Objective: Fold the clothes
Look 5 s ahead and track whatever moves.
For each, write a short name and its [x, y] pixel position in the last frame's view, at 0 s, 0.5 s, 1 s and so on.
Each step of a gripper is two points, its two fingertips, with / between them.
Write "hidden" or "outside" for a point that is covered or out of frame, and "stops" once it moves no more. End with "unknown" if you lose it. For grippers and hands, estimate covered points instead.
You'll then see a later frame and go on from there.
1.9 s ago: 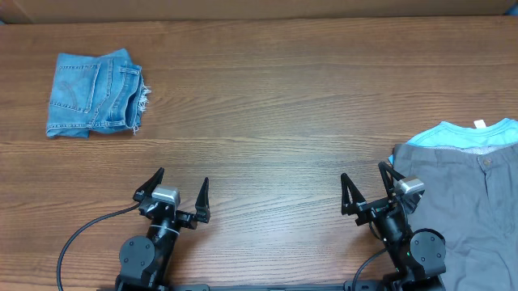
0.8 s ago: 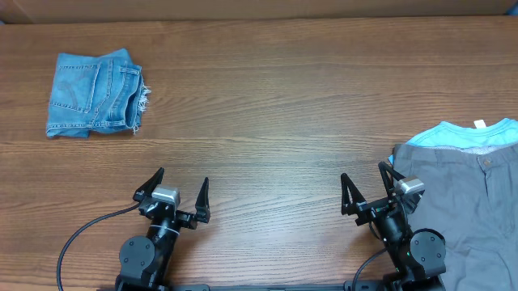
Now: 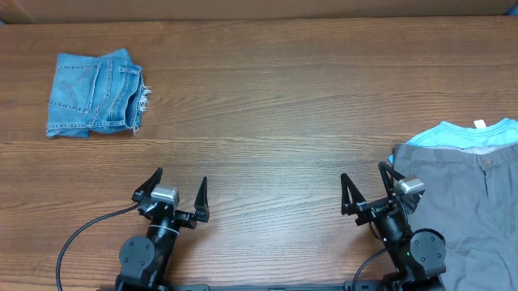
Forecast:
grey shorts: [469, 222] [469, 222] [469, 222] [469, 222] [469, 222] [469, 222] [469, 222] [471, 217] [476, 209] [463, 207] [458, 208]
robot's left gripper: [162, 170]/[204, 178] [170, 174]/[206, 178] [118, 170]/[168, 165] [138, 150]/[188, 145] [158, 152]/[204, 149] [160, 153]/[206, 149] [160, 156]/[205, 152] [160, 158]/[206, 155] [160, 159]/[205, 156] [144, 155]/[191, 146] [90, 140]/[140, 119]
robot's right gripper: [344, 174]/[380, 164] [334, 183]/[368, 166] [348, 172]/[388, 162] [336, 129]/[377, 129] [391, 121]/[424, 145] [388, 146]/[417, 163] [399, 150]/[409, 156] [415, 141]/[416, 141] [458, 80]/[461, 82] [405, 41]/[409, 42] [305, 63]/[319, 64]

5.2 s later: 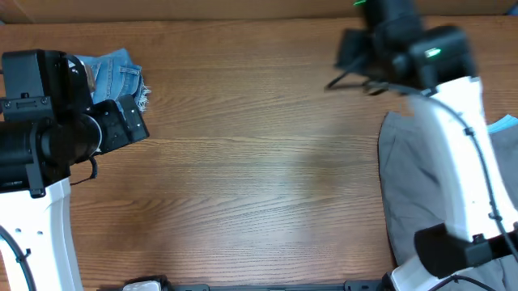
grey shorts: [456, 209] [456, 209] [456, 209] [458, 209] [431, 190] [332, 162] [332, 162] [332, 162] [332, 162] [332, 162] [278, 139]
robot's left gripper: [92, 139]/[142, 120] [96, 138]/[146, 120] [98, 138]/[149, 121] [100, 139]/[150, 122] [98, 138]/[148, 121] [40, 135]/[99, 110] [105, 111]/[161, 106] [237, 72]/[274, 83] [259, 92]/[282, 98] [270, 103]/[270, 103] [206, 85]/[206, 85]
robot's right gripper: [356, 53]/[388, 63] [387, 100]/[415, 113] [377, 123]/[399, 132] [404, 125]/[404, 125] [403, 32]/[403, 32] [222, 108]/[255, 96] [334, 53]/[378, 58] [379, 69]/[426, 79] [375, 90]/[422, 99] [370, 90]/[415, 98] [372, 93]/[414, 101]

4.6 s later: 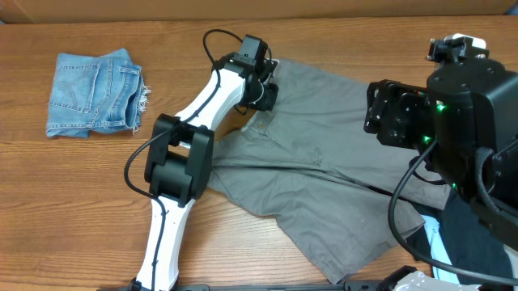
grey shorts: [332, 162] [258, 131] [233, 120] [233, 120] [233, 120] [244, 119] [260, 116] stops
robot's left gripper: [268, 103]/[268, 103] [172, 69]/[178, 67] [165, 48]/[180, 41] [117, 38]/[143, 30] [115, 40]/[146, 34] [124, 39]/[159, 37] [121, 38]/[160, 37] [81, 64]/[134, 63] [114, 127]/[156, 122] [117, 172]/[152, 161] [109, 184]/[142, 168]
robot's right gripper: [371, 90]/[414, 98] [371, 93]/[413, 101] [370, 88]/[417, 103] [330, 99]/[365, 106] [327, 127]/[349, 134] [335, 142]/[336, 142] [370, 110]/[385, 120] [352, 114]/[370, 123] [345, 130]/[373, 139] [337, 197]/[358, 206] [329, 206]/[340, 213]

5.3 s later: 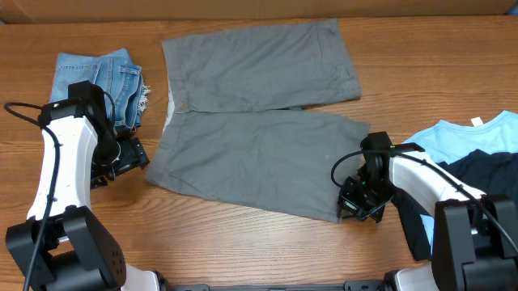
grey shorts: [261, 118] [263, 116] [264, 115] [263, 115] [261, 116] [262, 133] [265, 149] [269, 152] [258, 156] [248, 155] [249, 155]
robot's left gripper: [109, 183]/[143, 167] [137, 199]/[165, 182] [159, 191]/[178, 178] [171, 193]/[171, 193] [168, 204]/[168, 203] [159, 213]/[159, 213] [148, 231]/[149, 231] [147, 227]/[147, 227] [149, 217]/[149, 217] [138, 182]/[139, 181] [140, 172]/[142, 170]
robot's right gripper: [341, 217]/[342, 218] [350, 202]/[350, 202] [350, 198]/[350, 198] [349, 194]/[349, 194] [361, 180]/[361, 180] [393, 176]/[393, 177] [410, 165]/[410, 165] [401, 126]/[402, 126] [369, 106]/[370, 106] [350, 88]/[350, 88] [334, 76]/[334, 77]

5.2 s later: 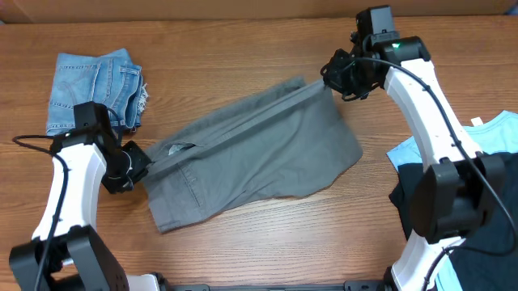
grey shorts: [249, 155] [250, 154] [250, 154] [250, 154] [245, 156] [240, 157] [240, 157] [247, 157] [256, 158] [263, 158] [265, 158]
robot's left gripper: [139, 178]/[142, 175] [114, 192]/[136, 175] [118, 158]/[142, 143] [149, 149]/[151, 148] [132, 154]/[133, 154] [118, 172]/[134, 165] [144, 172]/[146, 171] [151, 186]/[153, 185] [147, 190]/[152, 188] [137, 193]/[167, 179] [148, 192]/[180, 176]
robot's right gripper: [330, 83]/[331, 83] [340, 78]/[363, 89] [341, 95]/[367, 105] [341, 97]/[367, 107] [341, 99]/[368, 108] [341, 99]/[368, 108] [352, 102]/[378, 112] [344, 149]/[369, 158] [343, 152]/[343, 152] [375, 151]/[394, 162] [340, 129]/[357, 135]

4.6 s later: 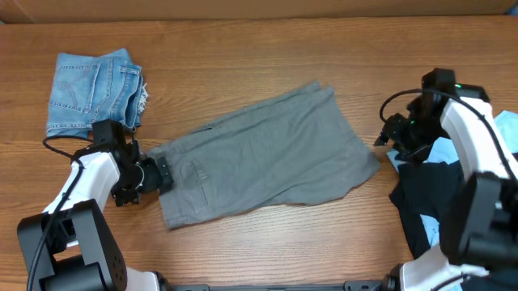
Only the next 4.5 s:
grey shorts: [265, 158] [265, 158] [265, 158] [272, 158] [276, 171] [232, 179] [208, 179] [230, 183] [236, 183] [235, 184]
robot's left gripper: [139, 195]/[172, 179] [149, 191]/[180, 176] [157, 185]/[182, 173] [171, 191]/[192, 176] [195, 199]/[195, 199] [136, 185]/[137, 184] [145, 151]/[145, 151] [217, 148]/[218, 148] [249, 166]/[268, 164] [192, 134]/[234, 127]
robot's right gripper: [375, 143]/[395, 156] [329, 134]/[345, 138] [321, 162]/[329, 164] [320, 164]/[328, 165] [322, 165]/[326, 166] [327, 146]/[329, 147] [336, 131]/[338, 131] [346, 129]/[349, 130] [349, 130]/[351, 131] [327, 132]/[336, 134]

